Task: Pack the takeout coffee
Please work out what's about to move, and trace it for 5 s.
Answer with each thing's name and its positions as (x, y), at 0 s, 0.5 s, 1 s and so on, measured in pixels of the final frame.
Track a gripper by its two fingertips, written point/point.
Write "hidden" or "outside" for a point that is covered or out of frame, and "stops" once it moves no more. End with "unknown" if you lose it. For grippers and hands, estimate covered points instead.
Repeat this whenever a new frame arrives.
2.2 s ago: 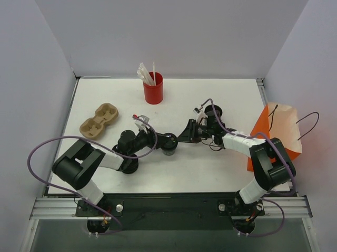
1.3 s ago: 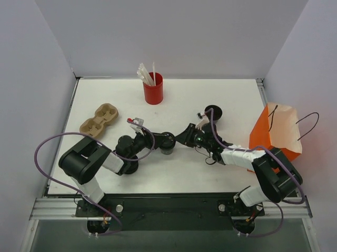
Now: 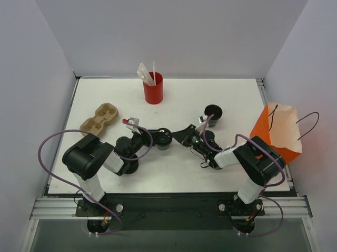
robot's left gripper: (157, 133)/(163, 135) (163, 133)/(168, 135) (163, 129)/(168, 131) (160, 129)/(165, 131) (157, 129)/(165, 131) (152, 125)/(161, 127) (148, 134)/(159, 136) (150, 134)/(161, 135) (152, 134)/(161, 135) (157, 133)/(164, 134) (159, 130)/(165, 131)
robot's right gripper: (171, 138)/(171, 138) (175, 142)/(176, 142) (175, 140)/(176, 140) (173, 140)/(175, 140) (175, 145)/(178, 145) (177, 143)/(181, 144) (177, 137)/(182, 138) (174, 135)/(179, 136) (173, 134)/(176, 135) (173, 131)/(174, 132) (175, 134)/(177, 135)

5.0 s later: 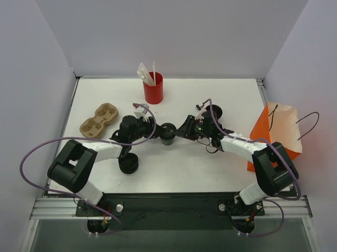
dark coffee cup with black lid: (167, 134) (171, 133) (172, 133) (169, 132) (167, 130) (167, 130) (169, 131) (170, 131) (170, 130) (168, 128) (168, 127)
robot's left gripper: (159, 130)/(165, 130) (163, 129)/(168, 130) (164, 128)/(169, 130) (162, 127)/(167, 129) (161, 125)/(166, 126) (161, 125)/(166, 126) (163, 125)/(168, 127) (164, 125)/(169, 127) (164, 125)/(169, 127) (162, 123)/(167, 125) (162, 122)/(167, 123)
robot's right gripper: (175, 134)/(177, 135) (179, 127)/(181, 128) (179, 130)/(182, 130) (176, 129)/(177, 130) (173, 130)/(174, 131) (173, 131)/(174, 132) (175, 135)/(177, 136) (179, 125)/(182, 126) (178, 126)/(180, 127) (174, 125)/(175, 126) (171, 131)/(172, 132)

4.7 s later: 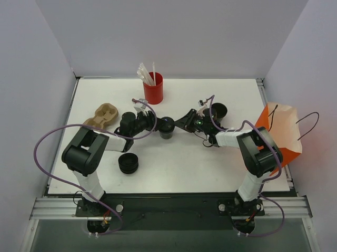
dark coffee cup with black lid: (166, 128) (169, 126) (171, 126) stops
robot's left gripper: (161, 123)/(166, 124) (164, 121)/(169, 122) (167, 121)/(171, 123) stops
robot's right gripper: (173, 125)/(174, 125) (166, 139)/(168, 140) (180, 117)/(183, 117) (179, 118)/(183, 119) (178, 122)/(180, 123) (177, 122)/(178, 123) (176, 123)/(178, 124) (176, 121)/(177, 122) (176, 120)/(178, 124) (179, 126)/(182, 128) (182, 127)/(184, 128)

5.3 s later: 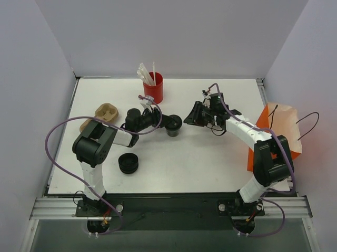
dark coffee cup with black lid: (173, 125) (173, 125) (173, 125) (173, 125) (172, 124) (170, 122) (168, 120) (167, 118) (165, 116) stops
robot's left gripper: (168, 121)/(172, 122) (168, 121)/(172, 122) (168, 121)/(172, 122) (168, 121)/(172, 122) (167, 119)/(171, 120) (165, 118)/(170, 119) (161, 115)/(166, 116) (158, 113)/(163, 114) stops
robot's right gripper: (184, 122)/(186, 123) (179, 122)/(181, 123) (181, 124)/(184, 124) (180, 125)/(183, 125) (179, 124)/(181, 125) (178, 122)/(180, 122) (173, 118)/(174, 118) (171, 117)/(172, 117) (172, 115)/(173, 115) (171, 117)/(173, 117) (170, 117)/(171, 117)

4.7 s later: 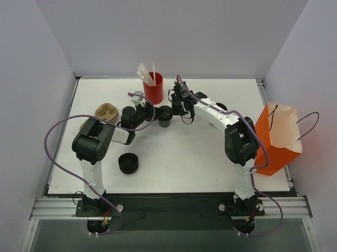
dark coffee cup with black lid: (165, 116) (162, 114) (159, 113) (162, 116) (169, 122) (172, 128) (172, 130) stops
robot's left gripper: (159, 113)/(164, 113) (157, 112)/(162, 112) (153, 111)/(158, 111) (156, 113)/(161, 113) (163, 118)/(168, 118) (166, 121)/(171, 122) (164, 127)/(171, 127) (165, 127)/(171, 128) stops
robot's right gripper: (171, 117)/(172, 117) (168, 116)/(169, 116) (164, 113)/(165, 113) (168, 115)/(171, 117) (168, 124)/(174, 126) (181, 119)/(188, 120) (185, 123)/(190, 124) (180, 126)/(183, 128) stops

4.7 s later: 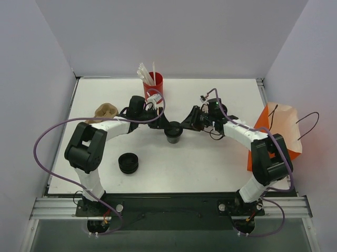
dark cup without lid: (217, 114) (217, 114) (217, 114) (217, 114) (217, 114) (217, 114) (218, 114) (220, 117) hidden hidden (218, 140)
robot's left gripper: (167, 127)/(173, 128) (168, 127)/(173, 128) (169, 126)/(174, 127) (170, 125)/(175, 127) (170, 125)/(175, 127) (170, 125)/(175, 127) (169, 124)/(173, 125) (168, 122)/(173, 123) (168, 122)/(174, 123) (166, 124)/(174, 125) (154, 125)/(168, 127)
robot's right gripper: (180, 127)/(182, 128) (181, 126)/(183, 127) (183, 127)/(185, 128) (185, 128)/(188, 129) (187, 128)/(190, 129) (184, 127)/(186, 129) (179, 125)/(180, 126) (178, 126)/(179, 126) (180, 126)/(183, 127) (185, 128)/(190, 130) (185, 127)/(192, 128)

